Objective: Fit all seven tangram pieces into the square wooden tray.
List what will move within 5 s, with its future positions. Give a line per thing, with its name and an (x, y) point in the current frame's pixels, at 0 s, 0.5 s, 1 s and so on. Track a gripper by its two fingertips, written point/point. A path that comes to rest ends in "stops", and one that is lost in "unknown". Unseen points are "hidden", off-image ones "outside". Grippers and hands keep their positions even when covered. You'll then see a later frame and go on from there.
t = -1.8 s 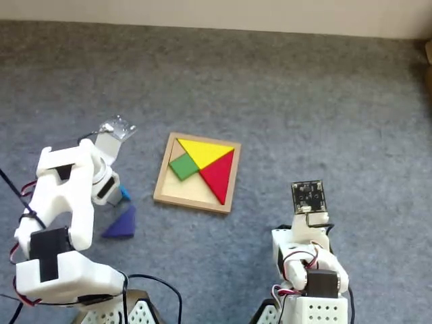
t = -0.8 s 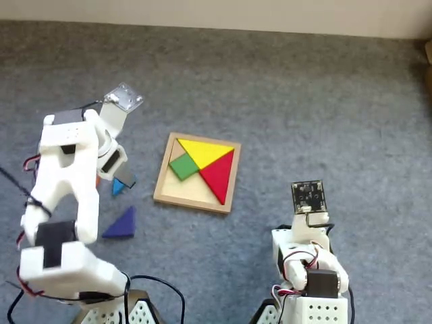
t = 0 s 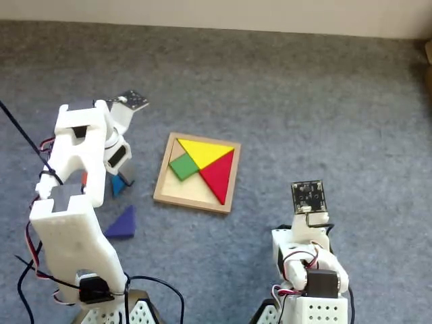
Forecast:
small blue triangle: (119, 184) (118, 183) (117, 184) (119, 178) (148, 175) (182, 181) (186, 185) (190, 188) (193, 183) (196, 180) (196, 178)
left gripper: (131, 184)/(109, 173) (134, 185)/(109, 176) (128, 188)/(110, 179) (128, 180)/(113, 173) (157, 178)/(142, 168) (186, 188)/(178, 173) (188, 186)/(180, 173) (191, 184)/(182, 173) (190, 180)/(181, 169) (191, 172)/(181, 161) (188, 162)/(174, 152)

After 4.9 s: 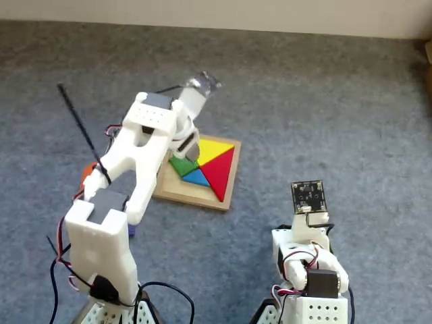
orange parallelogram: (90, 178) (90, 178) (90, 178) (89, 177) (87, 176) (98, 165) (140, 159) (165, 160) (182, 165) hidden hidden
left gripper: (194, 160)/(182, 150) (164, 170)/(143, 158) (133, 179)/(104, 166) (111, 183)/(80, 171) (101, 177)/(79, 170) (108, 169)/(90, 161) (153, 162)/(135, 152) (177, 162)/(161, 152) (194, 167)/(177, 156) (205, 178)/(190, 166) (207, 178)/(192, 166)

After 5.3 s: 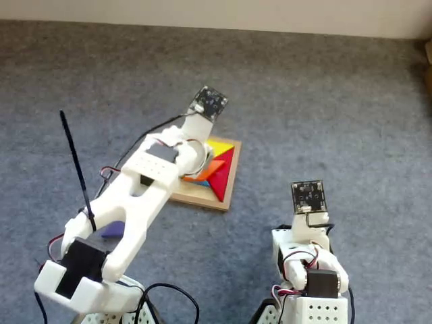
orange parallelogram: (203, 170) (205, 173) (204, 184) (203, 191) (203, 196) (203, 196) (204, 196) (204, 196) (204, 196) (206, 199) (210, 203)
left gripper: (205, 172)/(191, 160) (207, 179)/(192, 167) (205, 187)/(192, 175) (205, 194)/(191, 182) (203, 201)/(190, 189) (195, 208)/(182, 196) (189, 210)/(177, 199) (192, 211)/(178, 199) (193, 211)/(180, 200) (192, 210)/(180, 198) (195, 207)/(182, 195)

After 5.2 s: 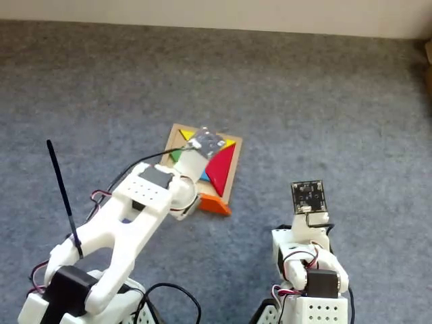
orange parallelogram: (211, 205) (211, 205) (208, 206) (207, 209) (206, 209) hidden (204, 209) (203, 208) (199, 200) (198, 175) (201, 183)
left gripper: (196, 206)/(184, 194) (214, 210)/(201, 198) (218, 208)/(207, 195) (222, 211)/(207, 198) (215, 231)/(201, 201) (211, 224)/(198, 201) (210, 219)/(194, 202) (210, 217)/(195, 201) (207, 209)/(193, 194) (203, 188)/(191, 171) (198, 197)/(190, 178)

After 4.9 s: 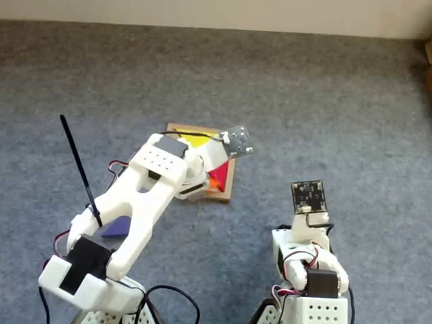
left gripper: (198, 198)/(191, 178) (195, 196)/(186, 179) (192, 194)/(182, 179) (194, 185)/(183, 172) (198, 175)/(187, 162) (200, 166)/(189, 155) (202, 180)/(190, 168) (203, 191)/(191, 178) (200, 188)/(188, 175) (200, 186)/(187, 174) (204, 191)/(192, 179)

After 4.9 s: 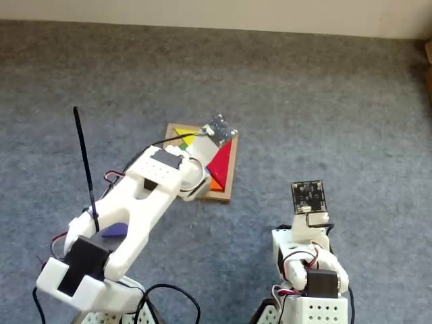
left gripper: (204, 191)/(191, 179) (207, 190)/(194, 178) (181, 207)/(165, 192) (156, 224)/(135, 207) (135, 237)/(112, 219) (127, 232)/(109, 218) (122, 229)/(107, 215) (127, 229)/(104, 213) (129, 231)/(102, 212) (127, 232)/(101, 212) (115, 221)/(99, 209)

